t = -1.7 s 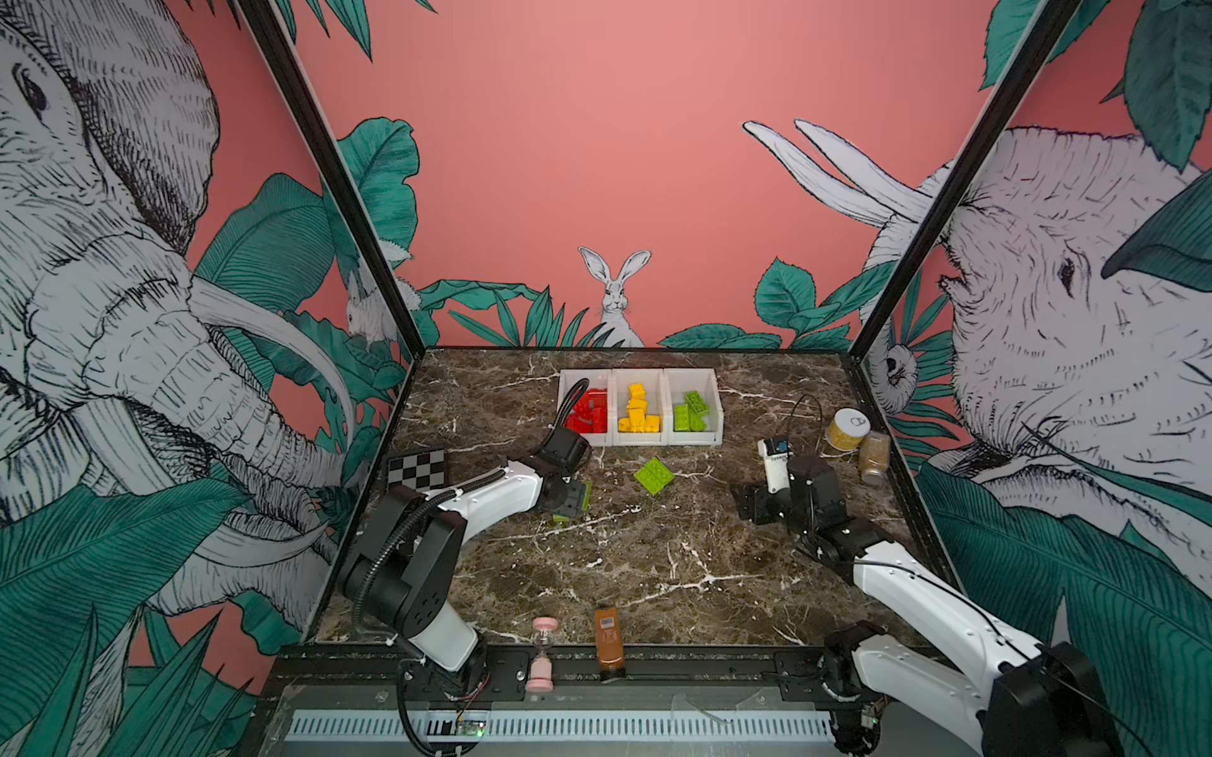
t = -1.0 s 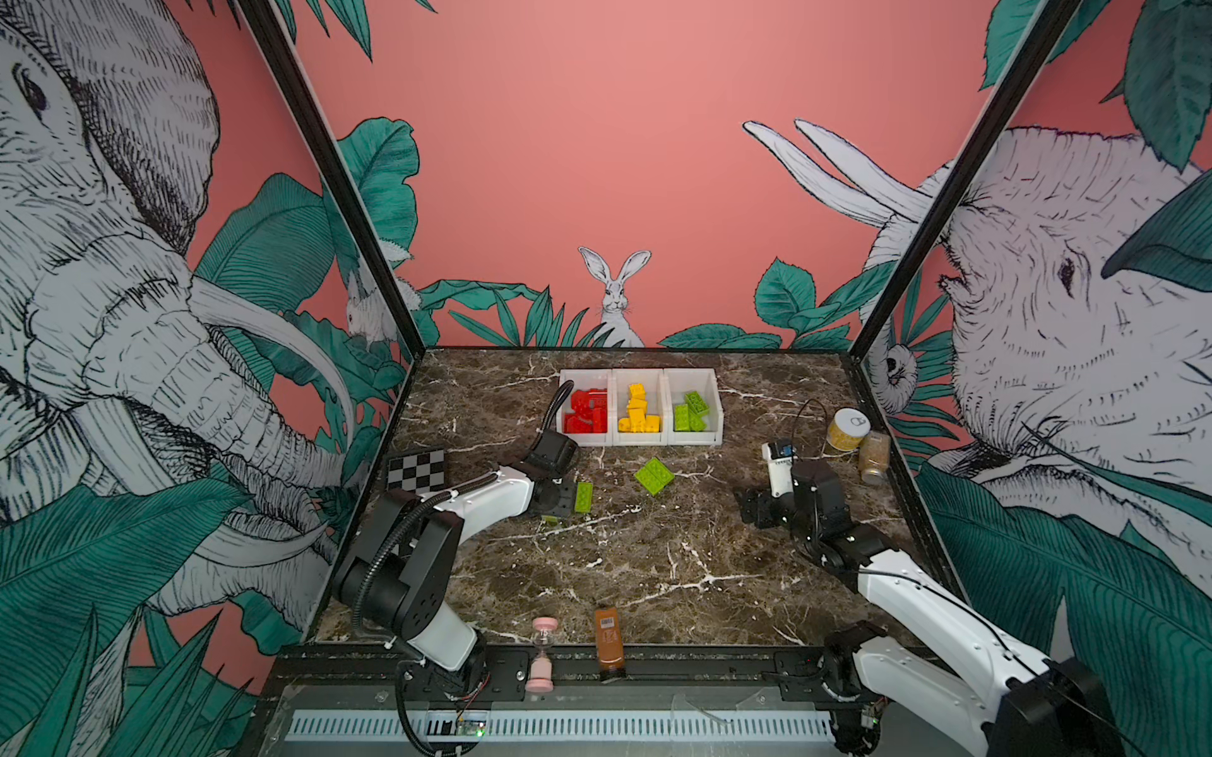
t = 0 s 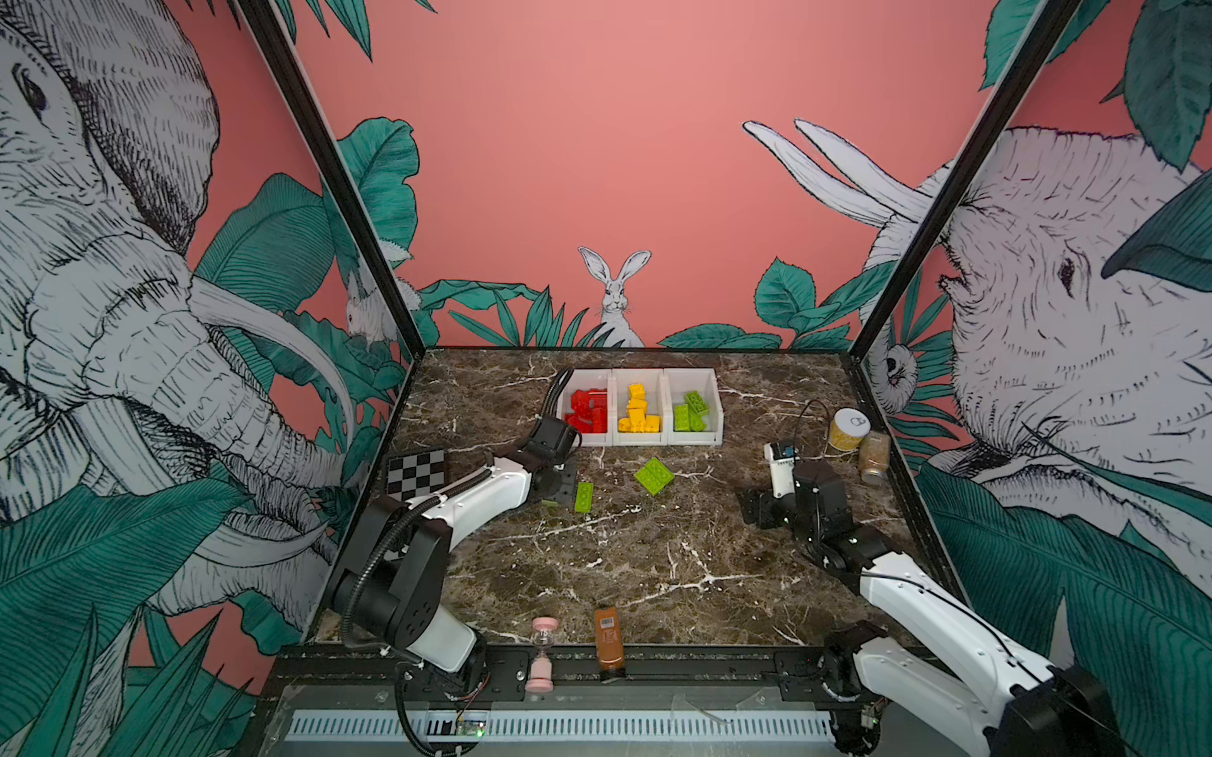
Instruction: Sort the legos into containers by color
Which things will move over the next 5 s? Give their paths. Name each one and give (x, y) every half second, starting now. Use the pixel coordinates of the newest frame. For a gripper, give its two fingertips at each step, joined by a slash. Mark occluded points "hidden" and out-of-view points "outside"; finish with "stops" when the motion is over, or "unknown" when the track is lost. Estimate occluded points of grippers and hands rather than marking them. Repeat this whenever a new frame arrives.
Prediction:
green lego brick: (551, 503) hidden hidden hidden (697, 405) stops
robot's left gripper: (550, 483)/(563, 485) (633, 395)/(646, 398) (678, 389)/(689, 393) (699, 383)/(710, 387) (683, 376)/(710, 389) (591, 409)/(626, 424) (548, 477)/(582, 487) (563, 488)/(595, 496) (569, 494)/(595, 501) (578, 492)/(593, 496) (600, 469)/(613, 472)
robot's right gripper: (738, 487)/(772, 483) (740, 490)/(775, 486) (743, 495)/(777, 494) (750, 498)/(784, 498) (751, 505)/(786, 505) (732, 497)/(765, 495) stops

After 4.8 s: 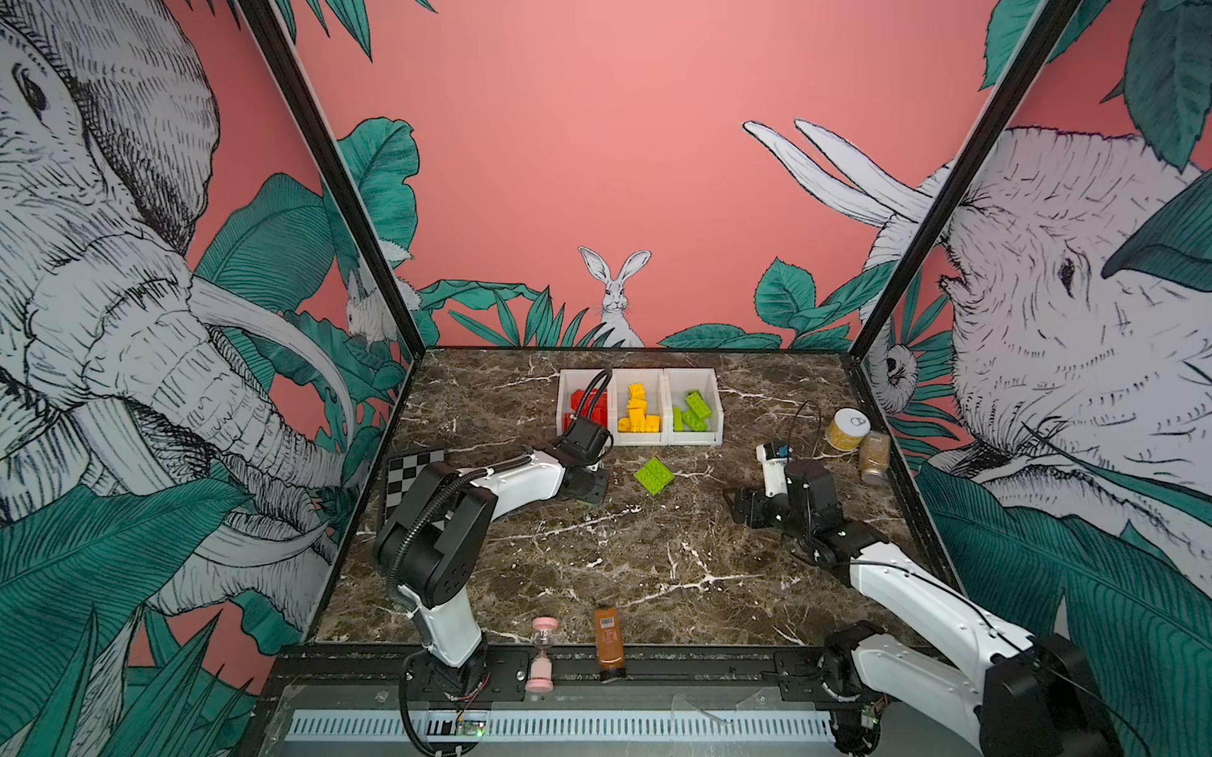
robot's left gripper: (588, 485)/(600, 488) (642, 427)/(654, 431) (687, 390)/(698, 395) (698, 380)/(708, 385) (683, 376)/(709, 388) (607, 341)/(648, 353) (532, 436)/(572, 440) (517, 451)/(559, 452) (509, 445)/(552, 445) stops
robot's right gripper: (725, 491)/(756, 490) (728, 501)/(760, 499) (733, 505)/(764, 504) (730, 515)/(759, 514) (724, 511)/(752, 507) (671, 504)/(694, 495) (642, 489)/(664, 480) (627, 488)/(648, 479) (618, 502)/(638, 492) (620, 504)/(642, 492) (622, 489)/(645, 476)

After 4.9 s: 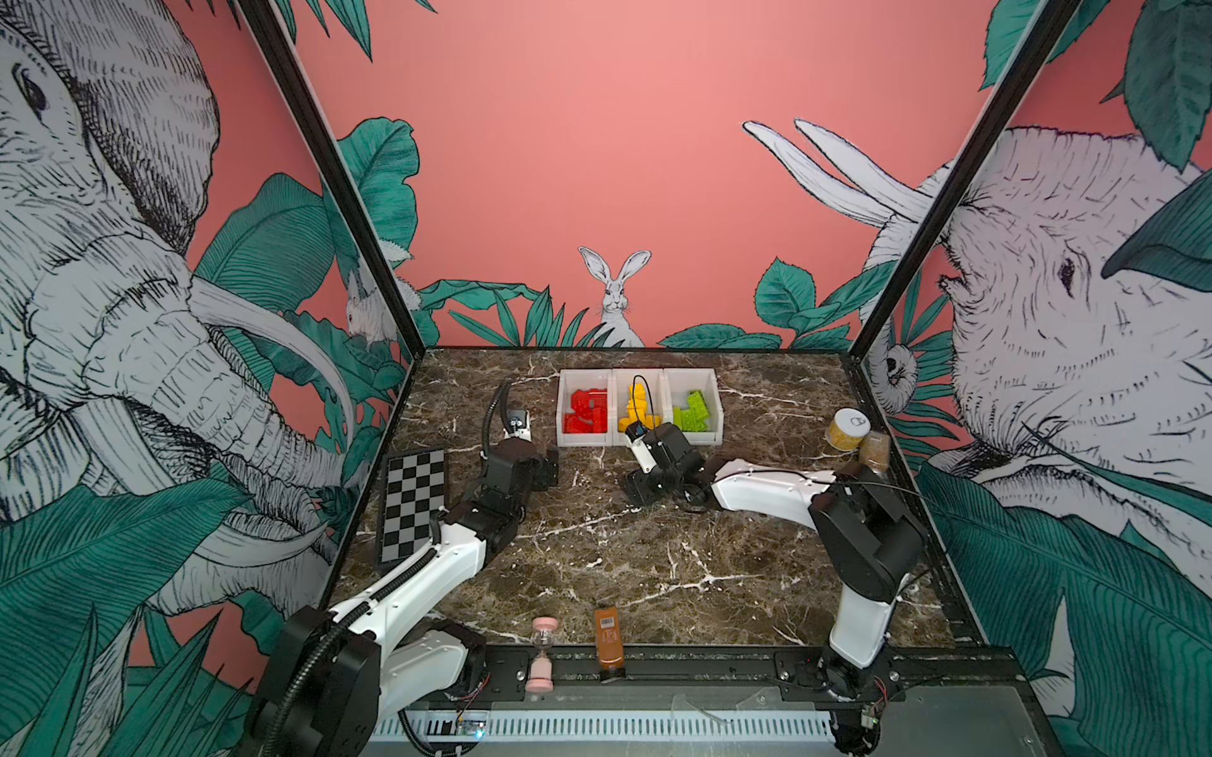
robot's right gripper: (621, 486)/(645, 473) (619, 497)/(641, 485) (621, 505)/(643, 492) (630, 507)/(649, 494) (636, 504)/(648, 495) (654, 476)/(664, 471) (691, 421)/(701, 418) (689, 390)/(702, 387) (689, 420)/(710, 413) (663, 476)/(685, 463) (655, 478)/(677, 464)

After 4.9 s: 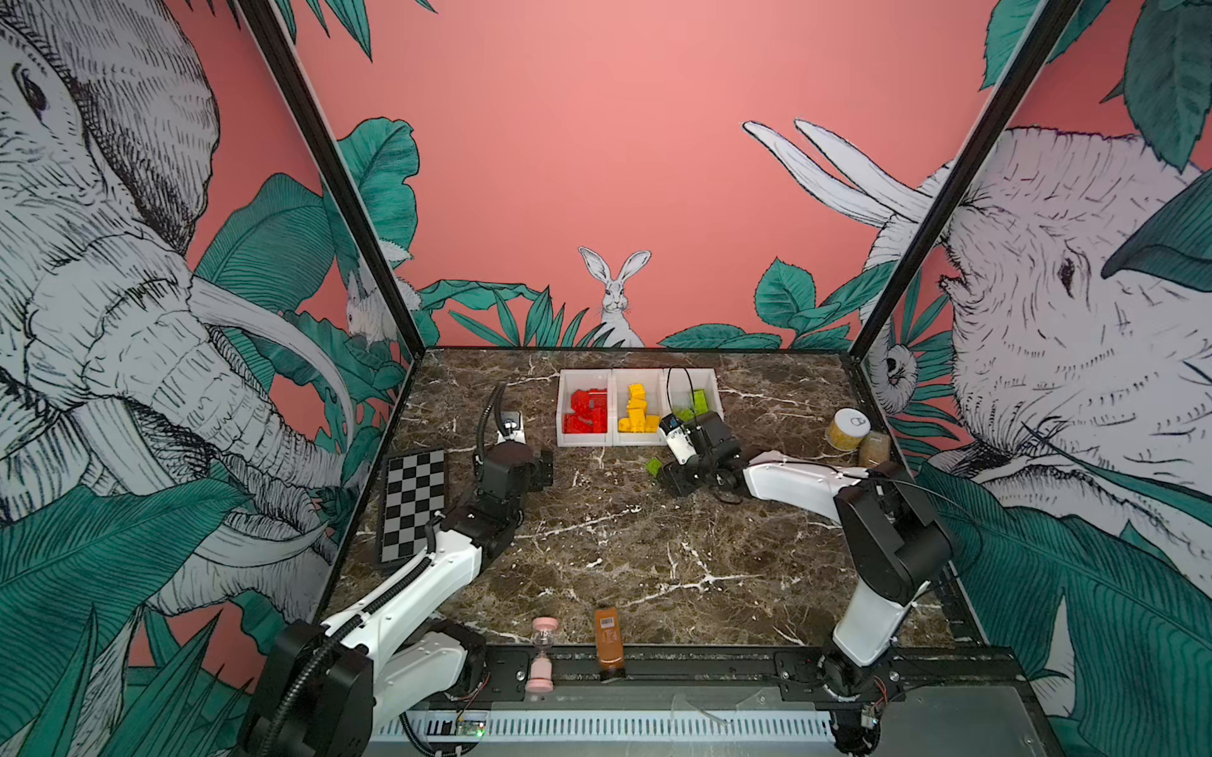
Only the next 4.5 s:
green lego brick: (659, 471) (659, 471) (666, 462) (685, 440) (703, 400) (692, 403) stops
robot's left gripper: (496, 447)/(541, 446) (496, 447)/(541, 446) (496, 447)/(541, 446) (496, 448)/(541, 446) (495, 447)/(540, 446) (493, 447)/(539, 446) (466, 443)/(516, 440) (437, 473)/(483, 466) (465, 455)/(509, 455) (461, 449)/(506, 448)
robot's right gripper: (657, 478)/(679, 465) (653, 480)/(672, 468) (660, 481)/(670, 474) (687, 450)/(697, 445) (702, 404)/(712, 400) (690, 394)/(705, 388) (736, 395)/(762, 391) (800, 475)/(847, 481) (782, 457)/(827, 459) (781, 453)/(826, 456)

